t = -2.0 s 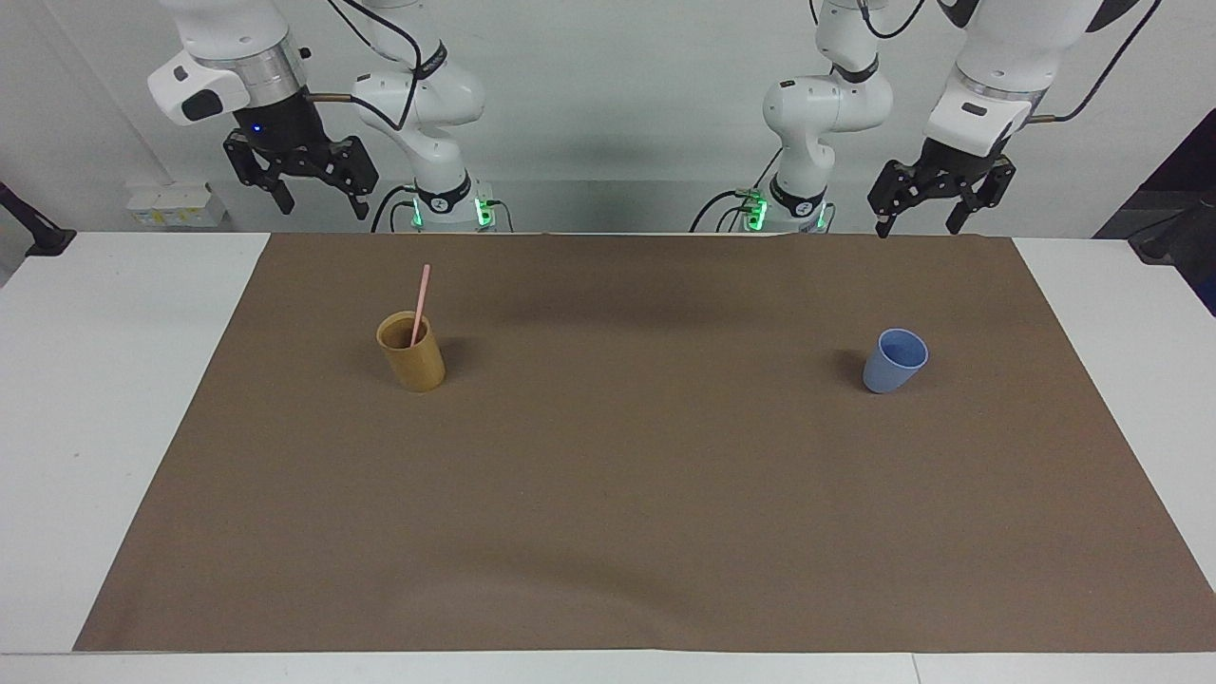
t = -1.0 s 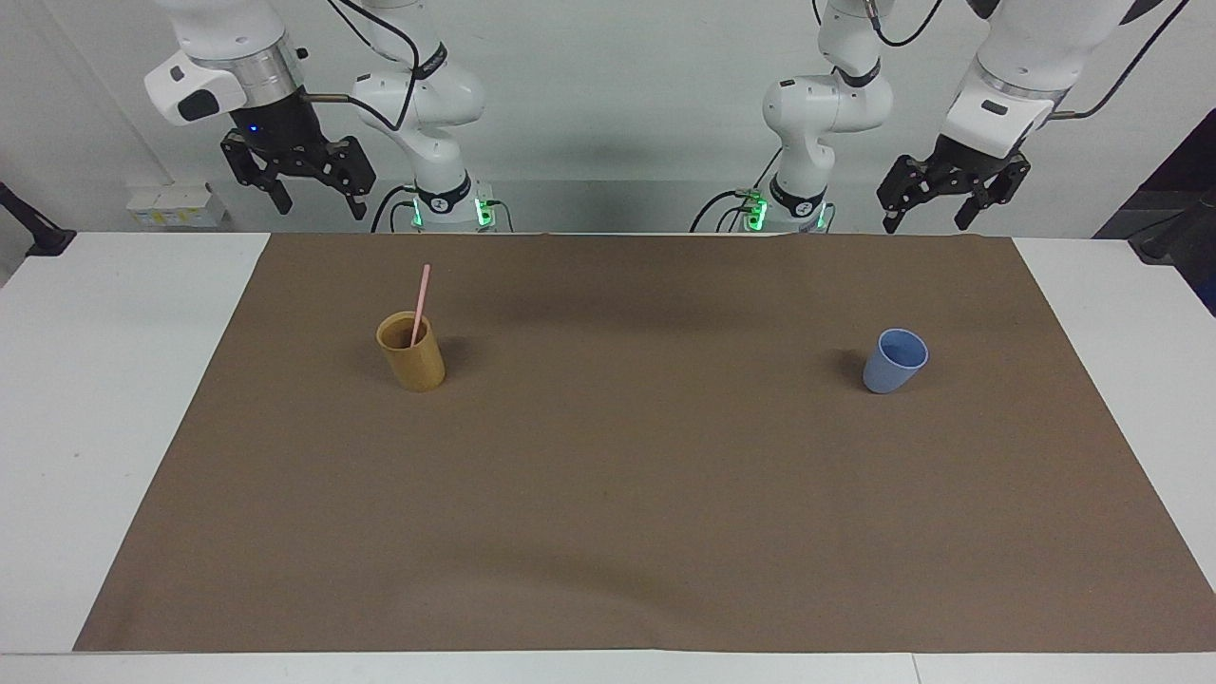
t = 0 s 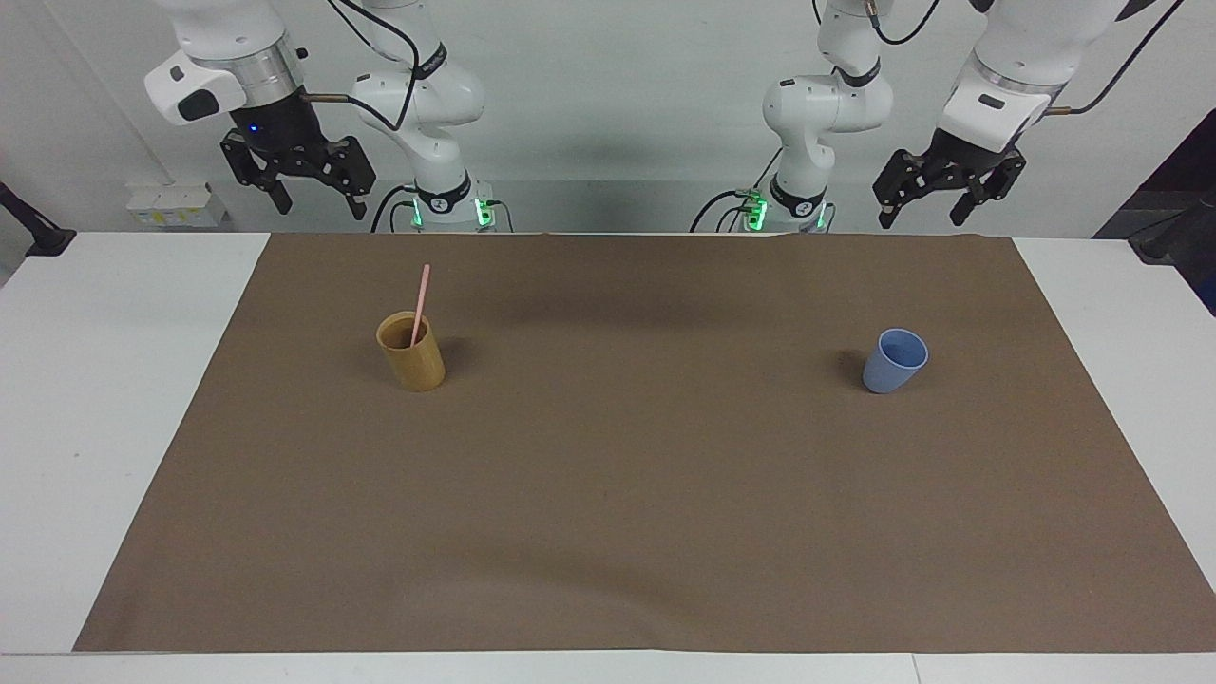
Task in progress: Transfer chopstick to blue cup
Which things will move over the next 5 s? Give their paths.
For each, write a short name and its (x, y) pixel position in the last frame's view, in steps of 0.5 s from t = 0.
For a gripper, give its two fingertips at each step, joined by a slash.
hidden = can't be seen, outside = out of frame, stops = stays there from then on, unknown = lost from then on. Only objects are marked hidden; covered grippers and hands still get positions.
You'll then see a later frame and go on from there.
blue cup: (893, 361) (893, 361) (893, 361) (893, 361) (893, 361) (893, 361) (893, 361) (888, 365) (751, 359) (700, 346) (690, 343)
robot's left gripper: (890, 224)/(956, 219) (910, 226)/(974, 219) (907, 245)/(970, 242) (925, 325)/(982, 325) (910, 357)/(964, 360) (916, 354)/(969, 361) (917, 359)/(936, 362) (916, 362)/(918, 362) (775, 354)/(777, 354) (706, 334)/(709, 334) (704, 334)/(713, 334)

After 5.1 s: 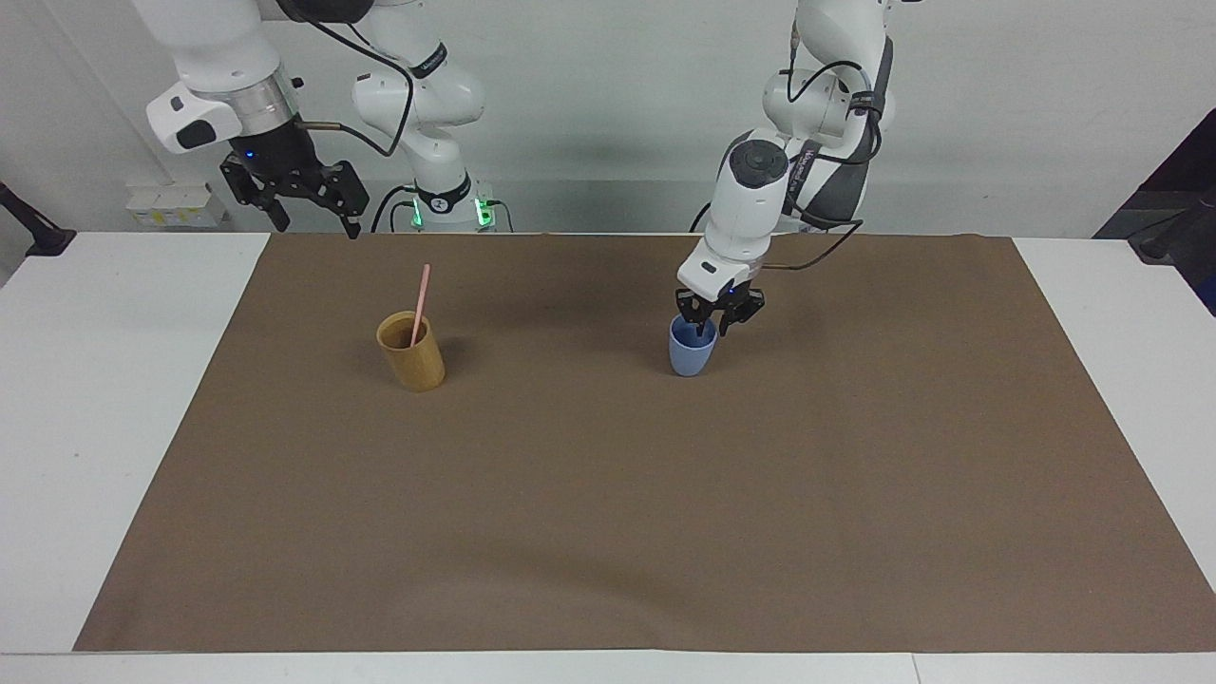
pink chopstick: (416, 323) (416, 323) (416, 323) (416, 323) (420, 328) (422, 330) (416, 315) (422, 284) (467, 266) (536, 242) (627, 235)
robot's left gripper: (700, 334)/(718, 334) (691, 330)/(740, 328) (787, 308)/(845, 304) (836, 297)/(896, 294) (862, 267)/(926, 265) (861, 265)/(925, 263) (864, 254)/(928, 252) (876, 245)/(939, 241) (874, 238)/(937, 235) (876, 235)/(938, 232) (880, 228)/(943, 225)
robot's right gripper: (286, 226)/(353, 233) (326, 263)/(386, 270) (387, 274)/(440, 280) (412, 284)/(443, 287) (421, 285)/(431, 286) (423, 282)/(428, 283) (406, 259)/(412, 259) (412, 225)/(417, 225) (446, 200)/(451, 199) (506, 171)/(511, 170) (623, 157)/(628, 158)

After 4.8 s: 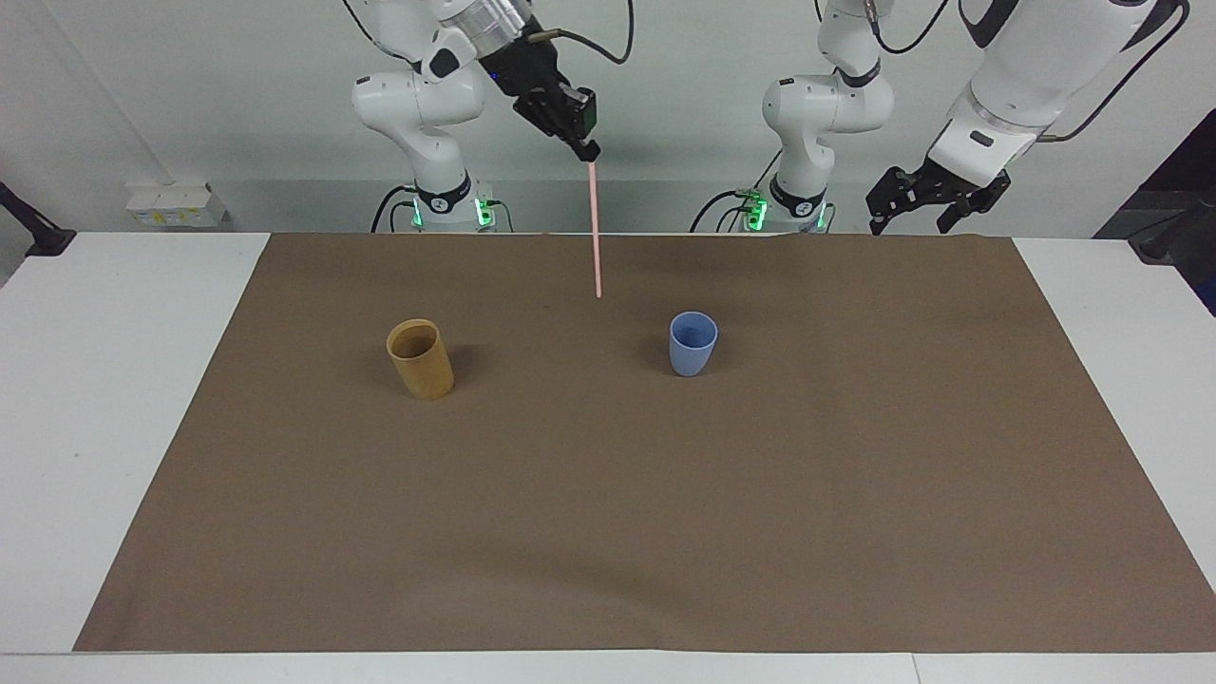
pink chopstick: (595, 228) (671, 245) (702, 275) (708, 294) (694, 298) (692, 303) stops
robot's right gripper: (589, 156)/(594, 156) (676, 180)/(680, 181) (725, 226)/(729, 229) (717, 228)/(720, 231) (705, 233)/(708, 236) (698, 231)/(707, 242) (686, 217)/(713, 247) (615, 232)/(650, 257) (469, 244)/(516, 261) (352, 253)/(414, 266) (297, 264)/(365, 274)

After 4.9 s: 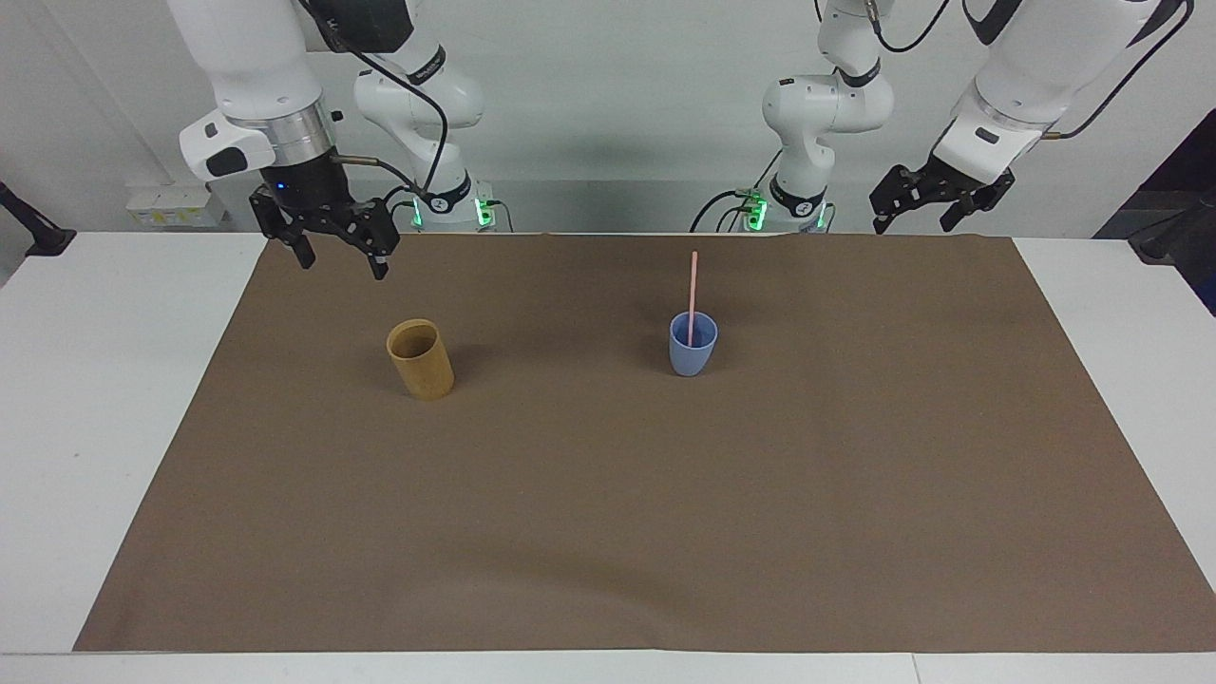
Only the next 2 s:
robot's right gripper: (313, 264)/(381, 274) (281, 257)/(351, 268) (294, 243)/(363, 252) (303, 239)/(372, 247) (312, 238)/(379, 244)

